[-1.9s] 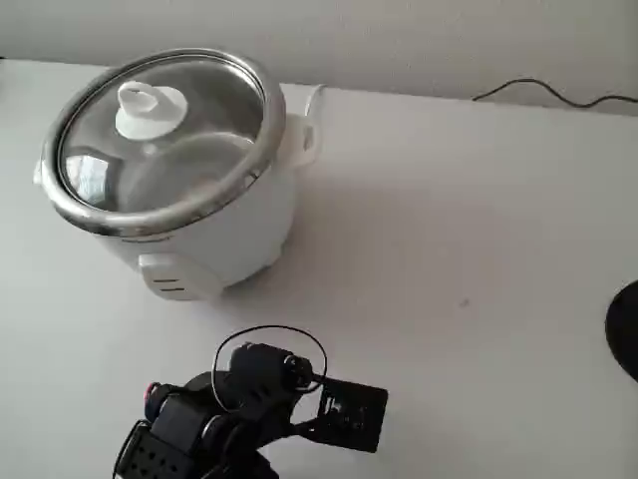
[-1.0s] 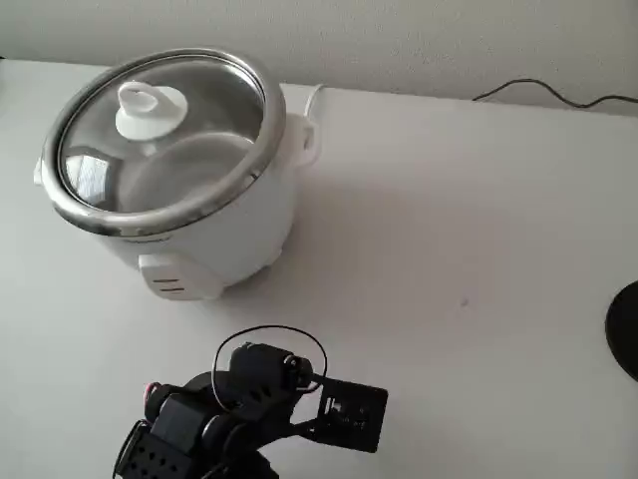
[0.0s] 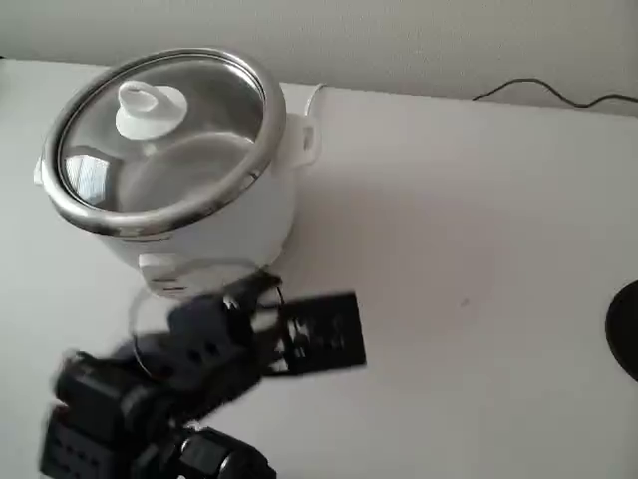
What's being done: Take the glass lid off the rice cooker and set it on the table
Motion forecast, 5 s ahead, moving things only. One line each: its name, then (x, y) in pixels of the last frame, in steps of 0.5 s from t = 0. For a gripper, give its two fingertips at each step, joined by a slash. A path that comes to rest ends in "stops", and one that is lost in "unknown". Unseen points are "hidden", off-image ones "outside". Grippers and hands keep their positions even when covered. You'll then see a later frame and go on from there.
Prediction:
glass lid with white knob: (161, 133) (161, 133) (161, 133) (161, 133) (161, 133) (162, 133) (155, 97) (282, 143) (417, 218) (403, 304) (382, 299)
gripper: (285, 312)/(280, 278) (173, 118)/(150, 57) (94, 82)/(62, 15) (110, 88)/(86, 27) (155, 80)/(137, 27) (171, 71)/(170, 67) (169, 10)/(169, 10) (256, 3)/(256, 3) (403, 144)/(403, 144) (397, 238)/(397, 238) (382, 240)/(382, 239)

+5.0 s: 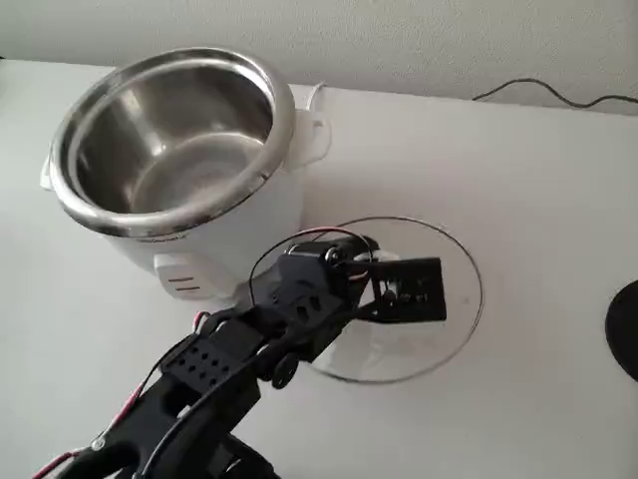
glass lid with white knob: (382, 299) (403, 303) (421, 313) (427, 321) (437, 305) (442, 296) stops
gripper: (382, 240)/(382, 239) (401, 241)/(401, 241) (426, 254)/(426, 254) (437, 278)/(437, 278) (449, 250)/(444, 202) (302, 235)/(298, 219) (283, 324)/(283, 324) (324, 364)/(324, 364) stops

